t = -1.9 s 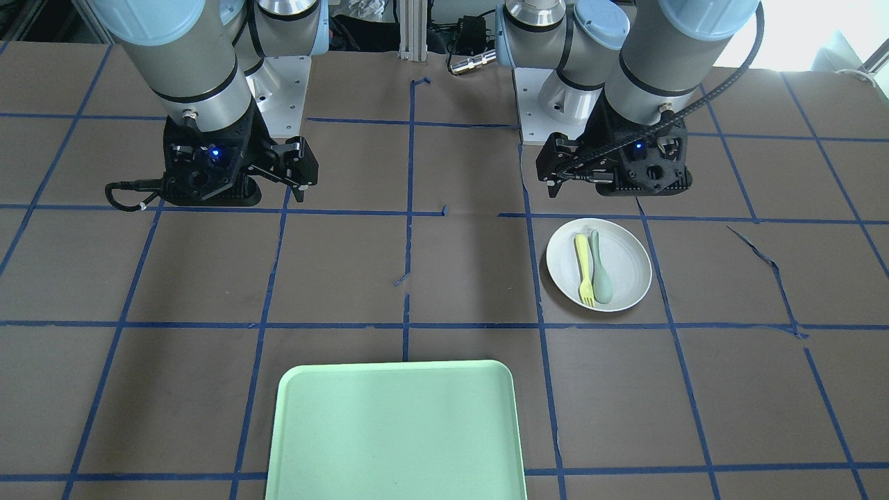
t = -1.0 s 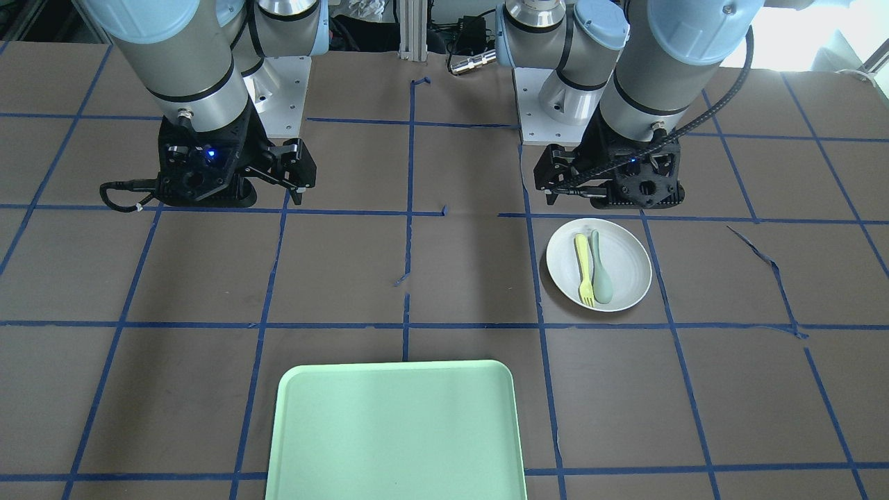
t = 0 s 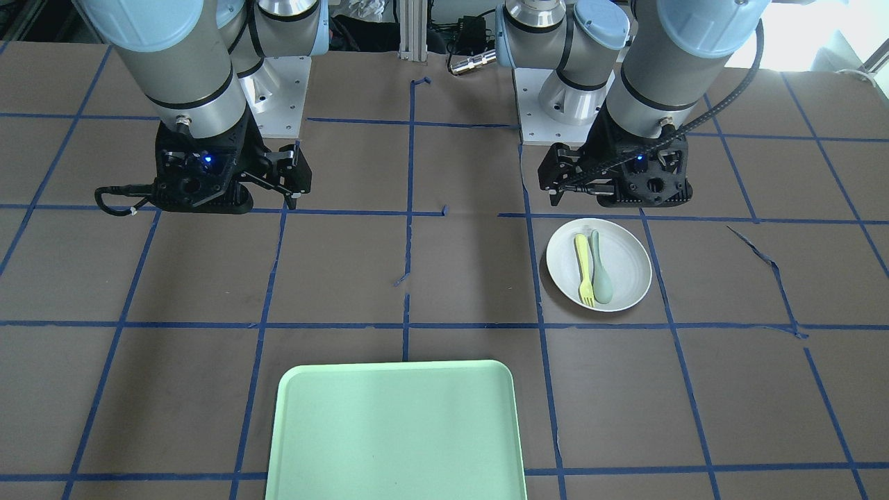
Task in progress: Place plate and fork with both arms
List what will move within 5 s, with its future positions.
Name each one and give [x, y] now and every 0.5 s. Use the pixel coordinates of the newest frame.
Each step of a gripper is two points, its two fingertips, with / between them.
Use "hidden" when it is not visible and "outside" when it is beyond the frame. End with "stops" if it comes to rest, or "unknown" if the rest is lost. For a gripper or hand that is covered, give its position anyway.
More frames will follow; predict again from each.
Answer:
robot's left gripper: [618, 200]/[555, 202] [617, 202]/[554, 205] [617, 205]/[554, 207] [616, 206]/[553, 208] [613, 205]/[550, 207] [610, 204]/[548, 206] [608, 203]/[548, 206] [609, 203]/[548, 205] [634, 220]/[574, 219] [683, 260]/[631, 256] [678, 273]/[640, 264]
robot's right gripper: [291, 204]/[221, 202] [286, 205]/[216, 202] [288, 203]/[218, 201] [289, 203]/[220, 200] [289, 206]/[220, 204] [287, 208]/[218, 205] [287, 209]/[217, 206] [287, 210]/[217, 208] [289, 215]/[220, 213] [293, 223]/[226, 221] [294, 227]/[228, 225]

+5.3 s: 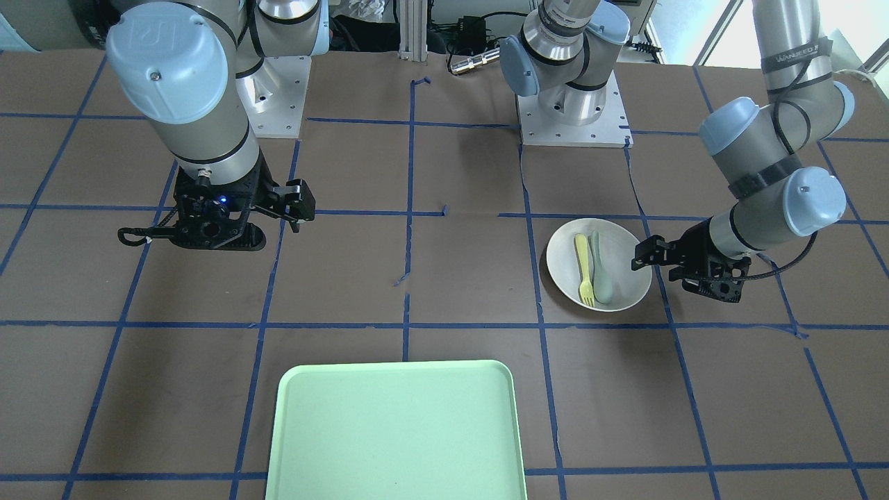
white round plate: [599, 265] [603, 267] [608, 271] [620, 281] [540, 364] [473, 414] [430, 426] [387, 439] stops
yellow plastic fork: [583, 269] [588, 272] [593, 276] [603, 287] [523, 373] [457, 423] [415, 436] [373, 449] stops
pale green spoon: [600, 269] [604, 272] [610, 276] [621, 286] [541, 362] [475, 409] [433, 423] [391, 438] stops
robot's left gripper: [664, 274]/[631, 264] [652, 271]/[639, 267] [656, 275]/[654, 275] [668, 289]/[666, 289] [599, 359]/[596, 359] [506, 426]/[504, 426] [458, 434]/[455, 434] [450, 439]/[435, 438] [522, 416]/[469, 412] [580, 367]/[523, 363] [584, 357]/[529, 354]
robot's right gripper: [295, 227]/[230, 225] [296, 227]/[231, 225] [296, 228]/[231, 226] [295, 230]/[230, 229] [295, 231]/[230, 230] [296, 233]/[231, 232] [297, 238]/[232, 236] [296, 250]/[231, 249] [301, 339]/[234, 339] [339, 414]/[293, 415] [367, 439]/[335, 439]

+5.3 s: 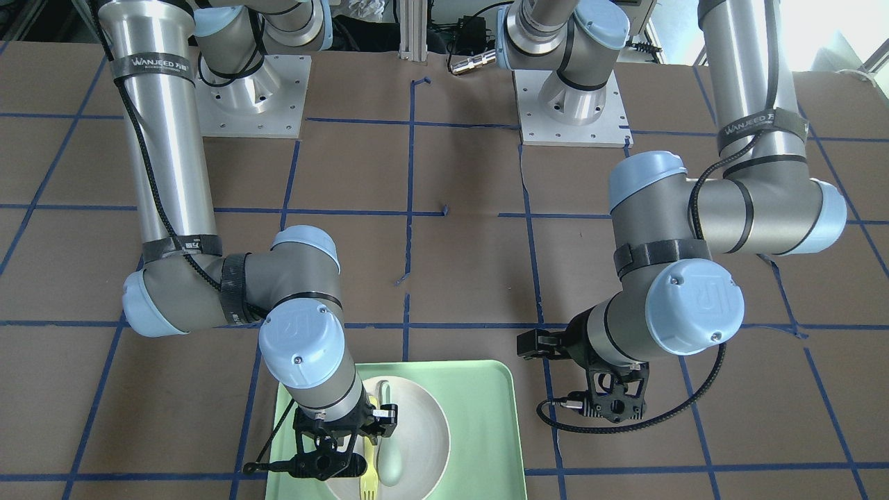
yellow plastic fork: [369, 450] [364, 452] [358, 455] [352, 456] [344, 456] [338, 454] [332, 451] [326, 449] stops
robot's left gripper: [584, 356]/[529, 353] [583, 354]/[529, 351] [584, 353]/[529, 350] [584, 353]/[529, 349] [587, 352]/[531, 349] [589, 349]/[534, 346] [586, 344]/[531, 341] [584, 342]/[529, 339] [590, 317]/[533, 314] [609, 287]/[548, 287] [620, 267]/[557, 270]
robot's right gripper: [374, 439]/[343, 440] [378, 437]/[347, 438] [376, 437]/[352, 438] [366, 437]/[360, 437] [356, 432]/[351, 433] [312, 423]/[306, 424] [316, 429]/[309, 429] [325, 425]/[288, 429] [297, 366]/[233, 369] [282, 262]/[213, 263] [308, 222]/[238, 223]

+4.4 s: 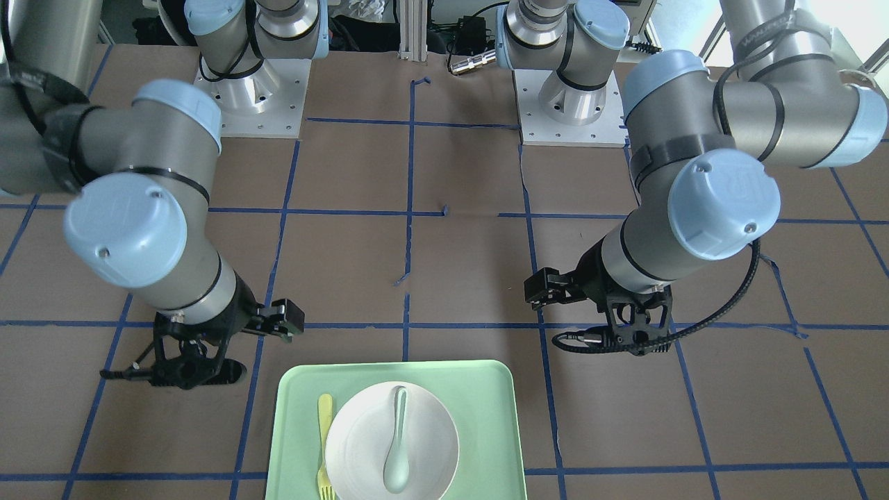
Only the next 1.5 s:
robot's left gripper: [603, 294]/[543, 294] [621, 269]/[558, 272] [616, 267]/[554, 270] [616, 249]/[554, 252]
robot's right gripper: [279, 288]/[210, 289] [304, 228]/[234, 229] [309, 216]/[240, 217] [309, 214]/[239, 215]

